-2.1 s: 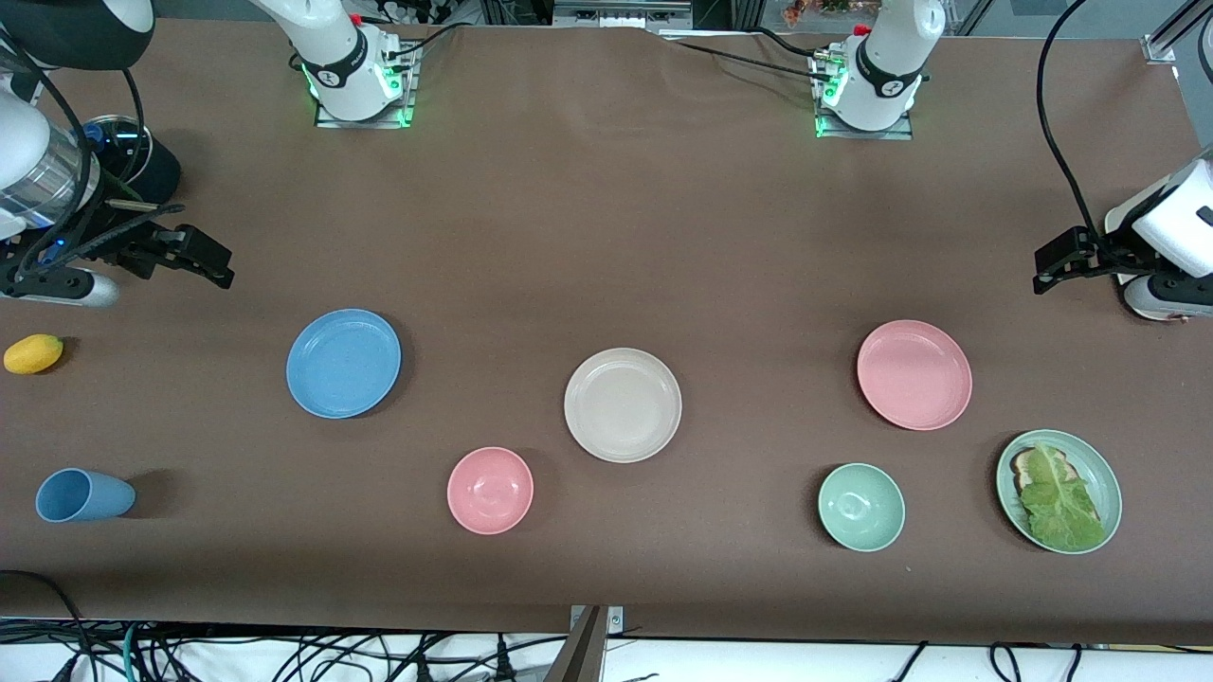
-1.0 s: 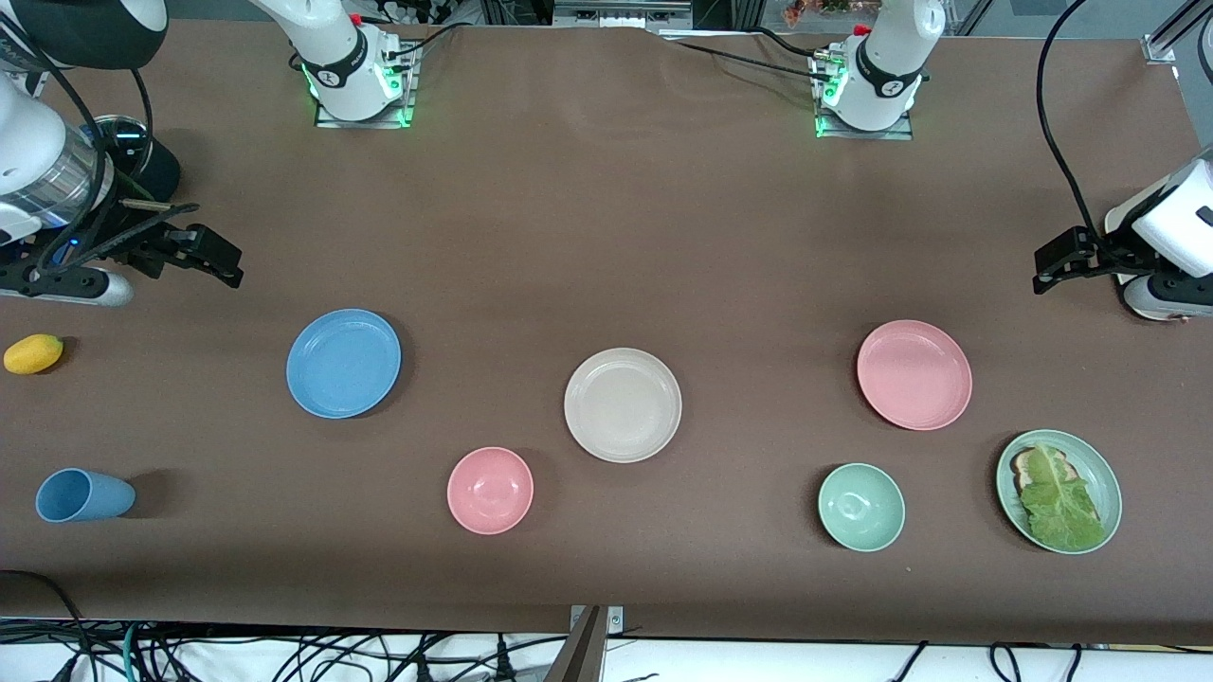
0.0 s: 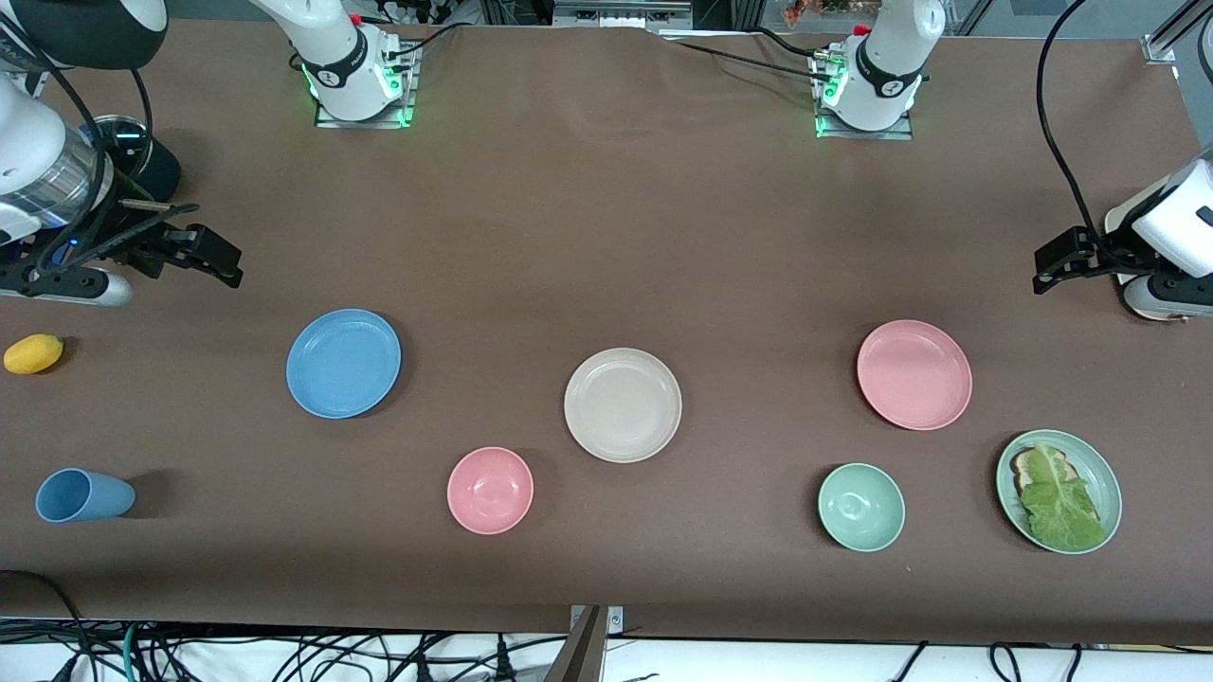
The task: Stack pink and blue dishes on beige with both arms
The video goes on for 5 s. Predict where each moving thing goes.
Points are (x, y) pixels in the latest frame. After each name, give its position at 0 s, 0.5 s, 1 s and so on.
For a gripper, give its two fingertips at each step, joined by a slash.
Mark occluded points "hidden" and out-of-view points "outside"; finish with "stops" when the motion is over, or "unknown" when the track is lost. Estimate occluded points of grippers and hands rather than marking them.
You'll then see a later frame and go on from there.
robot's left gripper: (1039, 286)/(1117, 295) (1039, 286)/(1117, 295) (1039, 286)/(1117, 295) (1039, 286)/(1118, 295) (1018, 310)/(1089, 317) (969, 339)/(1028, 345) (954, 377)/(1006, 379) (946, 380)/(995, 381) (945, 377)/(979, 378) (962, 378)/(965, 378) (956, 381)/(959, 381)
robot's right gripper: (163, 273)/(235, 282) (163, 273)/(235, 282) (163, 273)/(235, 282) (163, 273)/(235, 282) (161, 273)/(234, 282) (159, 273)/(232, 283) (162, 277)/(236, 282) (198, 303)/(267, 299) (240, 338)/(299, 336) (237, 363)/(291, 362) (255, 366)/(302, 365)

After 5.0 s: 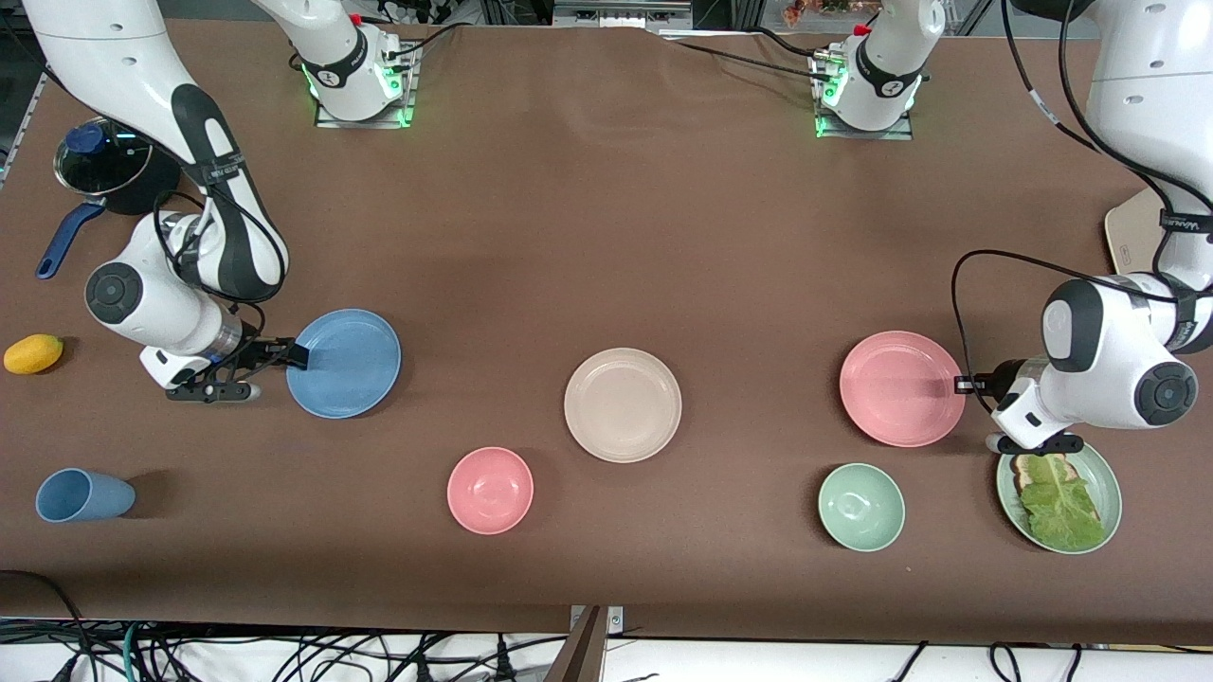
pink plate: (902, 388) (815, 385) (727, 382) (653, 384) (641, 405) (635, 411) (628, 406) stops
blue plate: (343, 364) (343, 367) (343, 370) (344, 375) (346, 380) (363, 381) (426, 376) (520, 371) (613, 376) (631, 381) (631, 389)
robot's left gripper: (958, 382)/(960, 382) (885, 367)/(887, 367) (770, 353)/(773, 352) (705, 357)/(708, 357) (694, 381)/(696, 380) (685, 396)/(704, 388) (734, 412)/(782, 388) (838, 415)/(891, 396) (934, 411)/(988, 394) (986, 361)/(1043, 348) (1021, 277)/(1089, 268)
robot's right gripper: (254, 365)/(302, 365) (265, 371)/(306, 372) (286, 371)/(305, 371) (290, 376)/(296, 376) (271, 383)/(274, 383) (295, 382)/(298, 382) (352, 374)/(355, 374) (470, 356)/(473, 357) (554, 363)/(557, 364) (577, 368)/(579, 369) (574, 376)/(577, 377)

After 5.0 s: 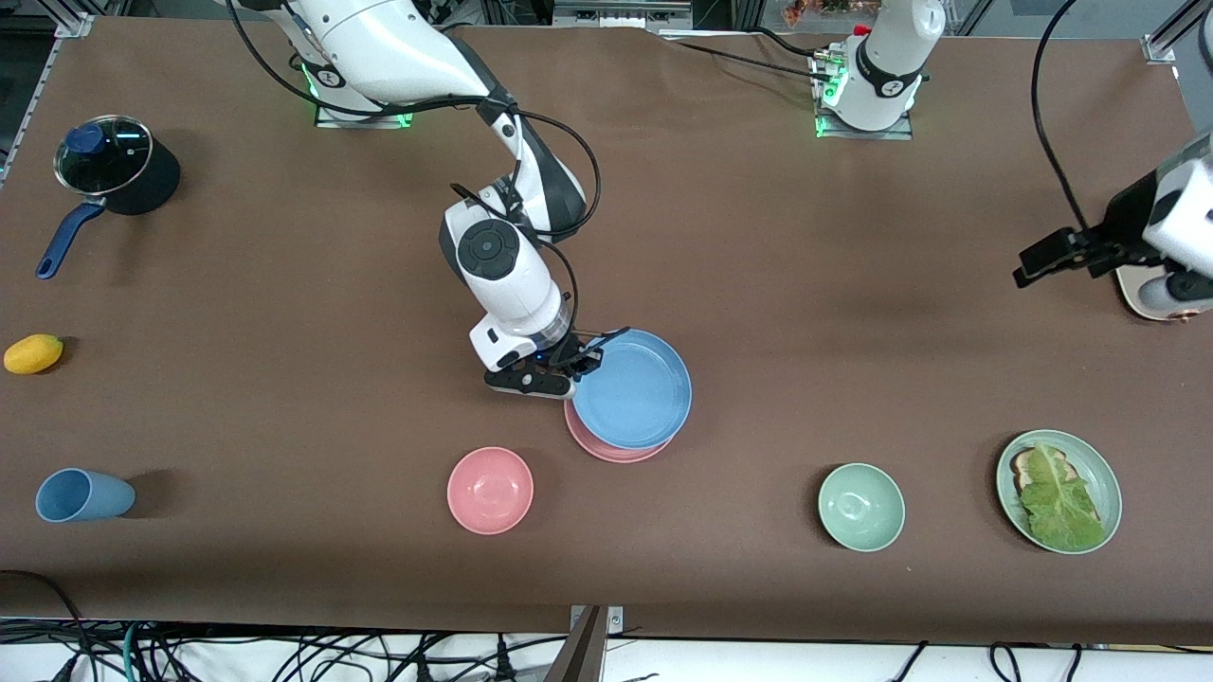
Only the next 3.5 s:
robot's left gripper: (1018, 280)/(1085, 271) (1027, 252)/(1099, 251) stops
robot's right gripper: (574, 376)/(577, 376) (570, 381)/(582, 382) (544, 381)/(590, 387) (425, 381)/(483, 389) (298, 331)/(364, 336) (219, 294)/(288, 298) (174, 249)/(244, 253) (171, 246)/(242, 249)

